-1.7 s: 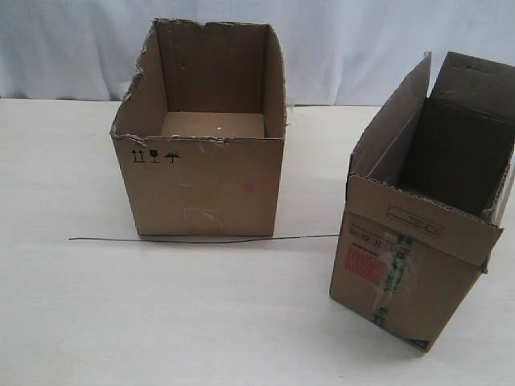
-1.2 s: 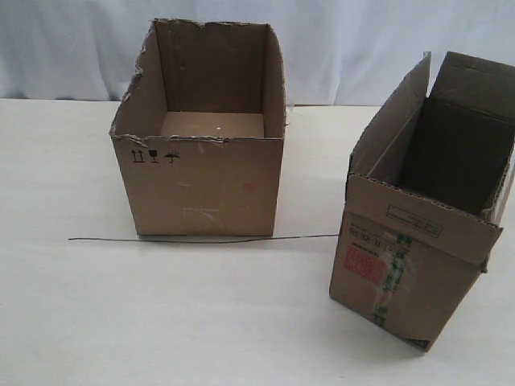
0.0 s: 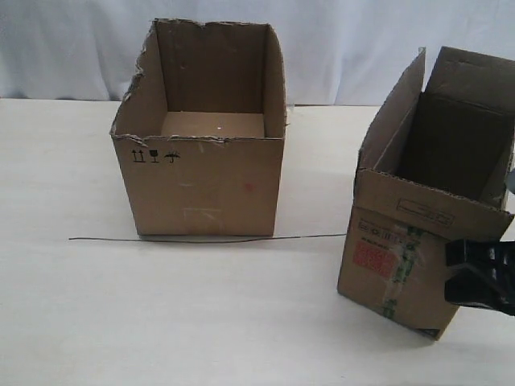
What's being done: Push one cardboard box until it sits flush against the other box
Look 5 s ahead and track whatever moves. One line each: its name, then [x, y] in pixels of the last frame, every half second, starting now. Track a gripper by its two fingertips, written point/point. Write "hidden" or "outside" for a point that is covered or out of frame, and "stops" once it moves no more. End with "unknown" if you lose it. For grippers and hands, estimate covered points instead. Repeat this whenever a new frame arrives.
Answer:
narrow cardboard box with green tape: [430, 190] [421, 159] [416, 140] [414, 139] [406, 136] [391, 131] [369, 128] [350, 127] [341, 127] [341, 127] [338, 124]
robot's right gripper: [454, 291]/[458, 292] [438, 237]/[442, 238] outside [511, 204]/[513, 206] [465, 171]/[468, 173] [442, 172]/[445, 174] [409, 151]/[411, 152] [384, 156]/[386, 157] [416, 146]/[419, 147] [489, 185]/[493, 185] [351, 210]/[354, 210]

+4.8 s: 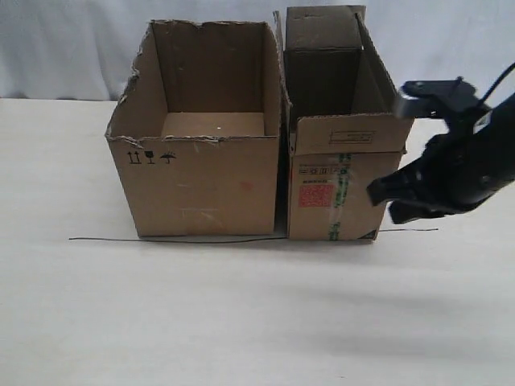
narrow cardboard box with green tape: [341, 127] [332, 118] [338, 119] [341, 120] [341, 120] [341, 121] [339, 121] [338, 121] [340, 121] stops
robot's right gripper: [398, 213]/[402, 213] [339, 193]/[342, 193] [499, 98]/[504, 97] [407, 90]/[409, 91] [382, 93]/[384, 94] [371, 95]/[372, 96] [395, 130]/[398, 131] [377, 135]/[380, 136] [418, 121]/[421, 123] outside outside

